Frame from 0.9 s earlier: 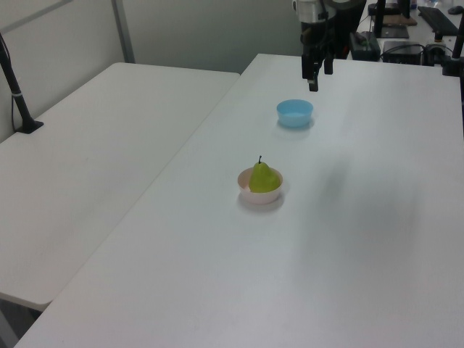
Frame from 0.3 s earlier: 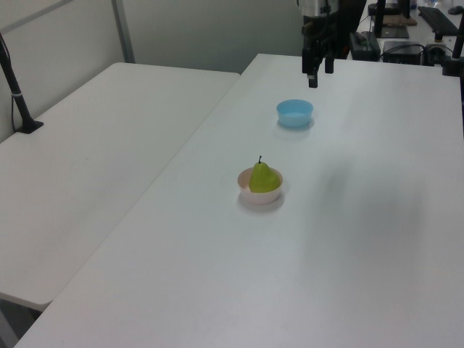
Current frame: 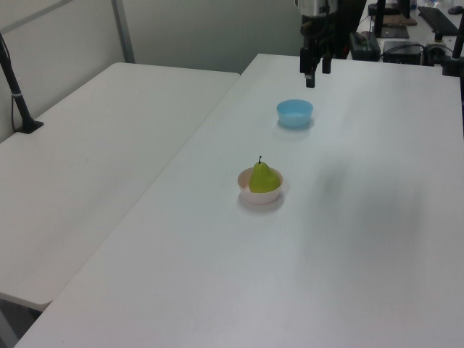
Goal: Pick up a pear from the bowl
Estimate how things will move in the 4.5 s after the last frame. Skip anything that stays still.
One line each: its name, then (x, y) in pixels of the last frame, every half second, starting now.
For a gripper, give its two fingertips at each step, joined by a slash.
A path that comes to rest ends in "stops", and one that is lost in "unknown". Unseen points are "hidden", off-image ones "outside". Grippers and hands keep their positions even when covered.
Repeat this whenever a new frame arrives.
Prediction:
green pear: (264, 180) (264, 180) (264, 180) (264, 180) (264, 180) (258, 160) (261, 126) (275, 116) (286, 125) (289, 137)
gripper: (326, 74)/(311, 88) (299, 88)/(286, 101) (276, 136)/(268, 154) (269, 165)/(262, 184) (269, 176)/(264, 190) (265, 169)/(260, 182) (266, 118)/(260, 129) (286, 97)/(278, 106) (293, 126)/(286, 136) (295, 126)/(286, 139)

